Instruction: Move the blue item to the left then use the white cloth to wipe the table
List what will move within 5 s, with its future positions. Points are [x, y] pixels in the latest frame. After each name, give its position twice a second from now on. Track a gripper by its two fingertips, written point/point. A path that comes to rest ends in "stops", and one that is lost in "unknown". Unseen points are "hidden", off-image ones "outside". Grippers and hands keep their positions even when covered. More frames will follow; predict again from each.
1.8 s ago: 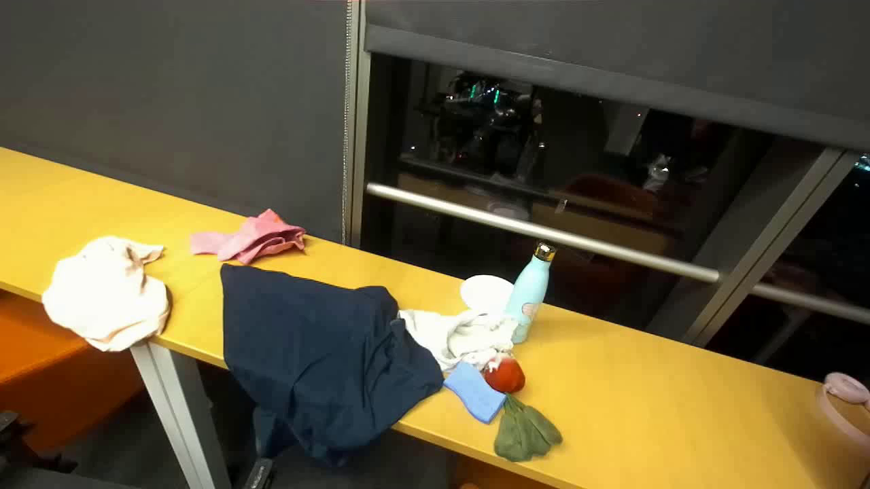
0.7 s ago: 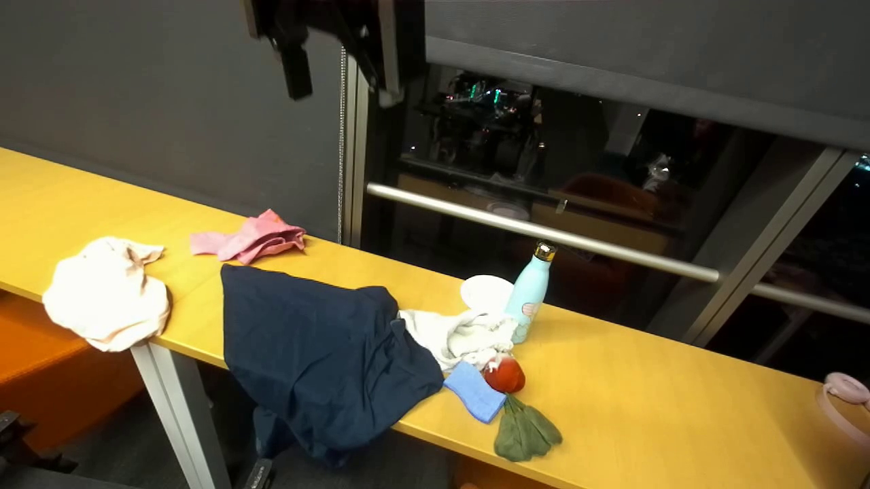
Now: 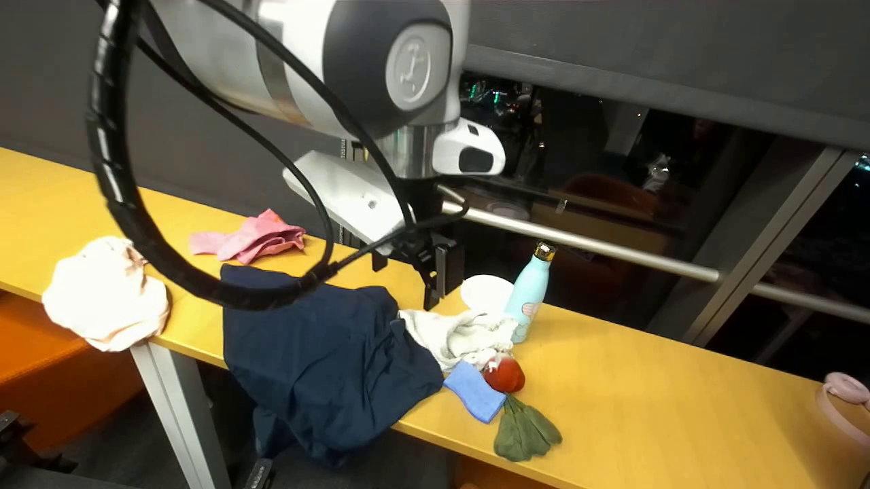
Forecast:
navy blue cloth: [322, 357] [322, 357] [322, 357] [322, 359] [321, 360] [320, 361] [320, 359] [324, 330] [321, 304] [274, 295] [226, 286]
pink cloth: [252, 238] [252, 238] [252, 238] [252, 238] [252, 238] [252, 238] [252, 238] [252, 238] [250, 237] [235, 234] [220, 230]
gripper: [430, 302]/[382, 268] [427, 334]/[390, 304] [414, 330]/[379, 303] [390, 326]/[361, 300] [371, 343]/[344, 319] [368, 348]/[349, 330] [358, 322]/[353, 318] [365, 271]/[364, 270] [350, 222]/[349, 221] [245, 189]/[244, 188] [159, 193]/[156, 191]

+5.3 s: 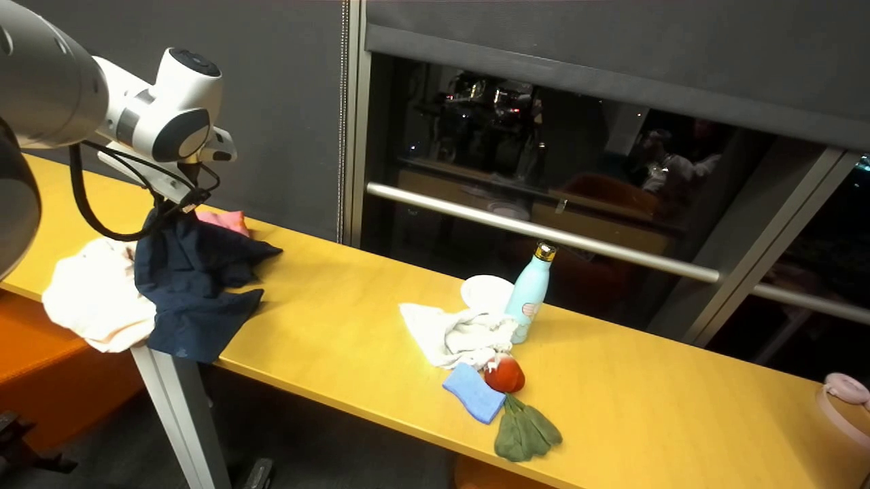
white cloth: [461, 337] [461, 337] [461, 337] [461, 337] [461, 337] [461, 338] [460, 339] [440, 329] [381, 281] [343, 255] [354, 294]
gripper: [178, 216]/[161, 206] [231, 215]/[196, 196] [323, 223]/[294, 208] [412, 270]/[386, 251] [450, 319]/[425, 296] [456, 358]/[433, 333] [453, 362]/[441, 349] [414, 331]/[412, 329] [372, 256]/[370, 255] [333, 205]/[331, 203] [354, 274]/[352, 272]

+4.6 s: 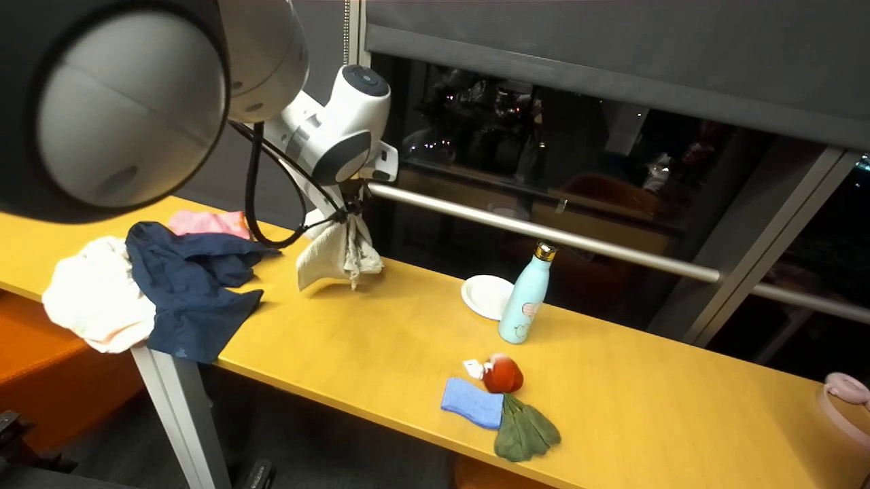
white cloth: [339, 253] [358, 305] [349, 316] [338, 324] [328, 331] [332, 321] [336, 310] [345, 306] [364, 314] [386, 324] [388, 326]
gripper: [337, 214]/[336, 212] [352, 287]/[351, 284] [348, 315]/[347, 312] [347, 337]/[345, 335] [318, 333]/[315, 332] [305, 329]/[303, 328] [323, 311]/[320, 310] [331, 305]/[329, 304] [355, 309]/[352, 307] [377, 327]/[375, 326] [381, 331]/[379, 330]

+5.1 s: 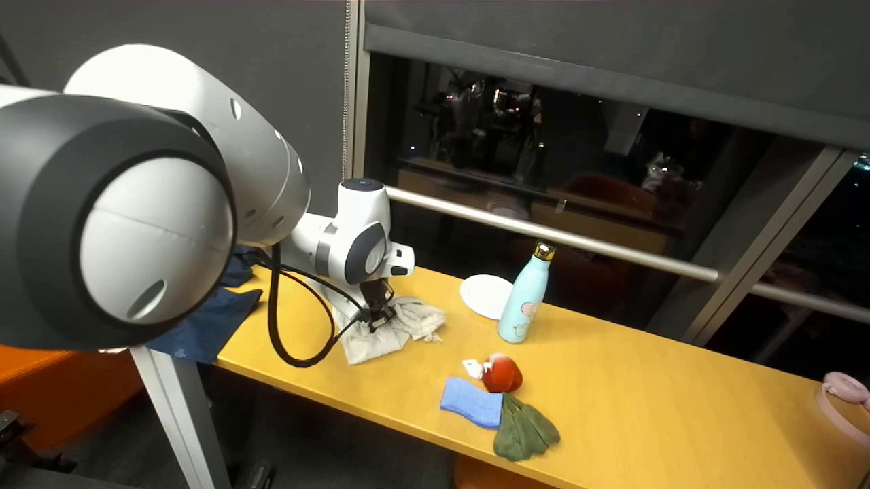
white cloth: [386, 326] [325, 318] [299, 318] [323, 327] [366, 336] [390, 337] [372, 328] [294, 303] [273, 300] [306, 304] [338, 308]
gripper: [374, 330]/[372, 329] [320, 323]/[318, 322] [275, 323]/[272, 322] [302, 328]/[299, 327] [376, 352]/[374, 350] [413, 362]/[412, 360] [363, 327]/[361, 326] [274, 306]/[272, 305] [257, 305]/[255, 304] [306, 315]/[299, 310] [345, 341]/[321, 326]

